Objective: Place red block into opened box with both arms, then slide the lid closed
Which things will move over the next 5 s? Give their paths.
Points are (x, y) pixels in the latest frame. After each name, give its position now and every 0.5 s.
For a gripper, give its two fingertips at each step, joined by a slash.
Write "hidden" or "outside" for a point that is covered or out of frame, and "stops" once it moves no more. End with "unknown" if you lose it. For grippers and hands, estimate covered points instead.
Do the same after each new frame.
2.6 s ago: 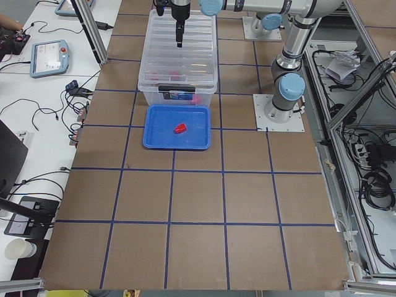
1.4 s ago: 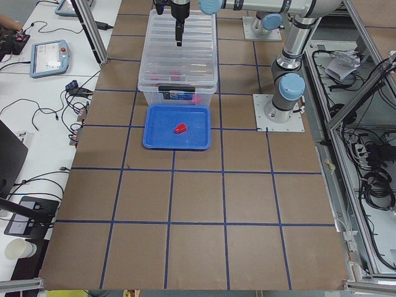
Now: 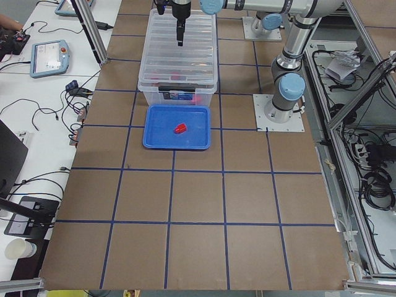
clear ribbed plastic lid: (180, 45) (180, 40) (180, 35) (181, 30) (181, 27) stops
robot's left gripper: (181, 46)/(182, 34) (181, 46)/(182, 34) (180, 47)/(181, 34) (181, 46)/(182, 34) (177, 57)/(176, 44) (181, 88)/(176, 74) (179, 103)/(173, 89) (179, 121)/(173, 107) (180, 131)/(176, 117) (184, 134)/(181, 122) (182, 131)/(181, 125)
robot's right gripper: (182, 14)/(183, 5) (183, 12)/(183, 1) (182, 8)/outside (183, 5)/outside (184, 0)/outside outside outside outside outside stops

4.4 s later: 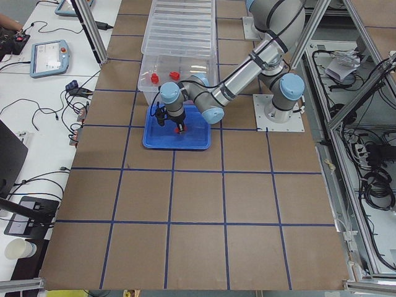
red block: (180, 129) (180, 129) (176, 106) (171, 80) (170, 73) (172, 79) (174, 84) hidden hidden hidden hidden
robot's left gripper: (184, 134)/(181, 121) (183, 132)/(181, 125) (171, 120)/(170, 115) (167, 79)/(166, 74) (174, 77)/(173, 72) (174, 82)/(174, 77) (176, 89)/(176, 84) (174, 89)/(174, 82) (169, 74)/(169, 61) (176, 49)/(177, 36) (179, 41)/(181, 29)

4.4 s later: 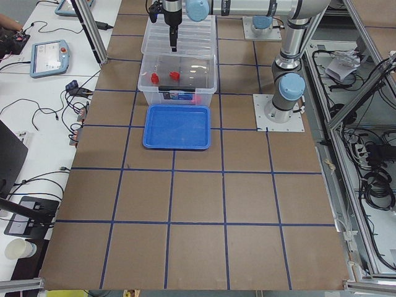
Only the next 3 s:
clear ribbed plastic lid: (181, 24) (181, 24) (181, 24) (181, 25) (181, 30) (180, 37) (180, 44)
robot's left gripper: (175, 52)/(176, 40) (179, 40)/(181, 28) (179, 45)/(180, 32) (182, 46)/(183, 33) stops
robot's right gripper: outside outside outside outside (191, 2)/outside (189, 8)/outside (188, 11)/(187, 3)

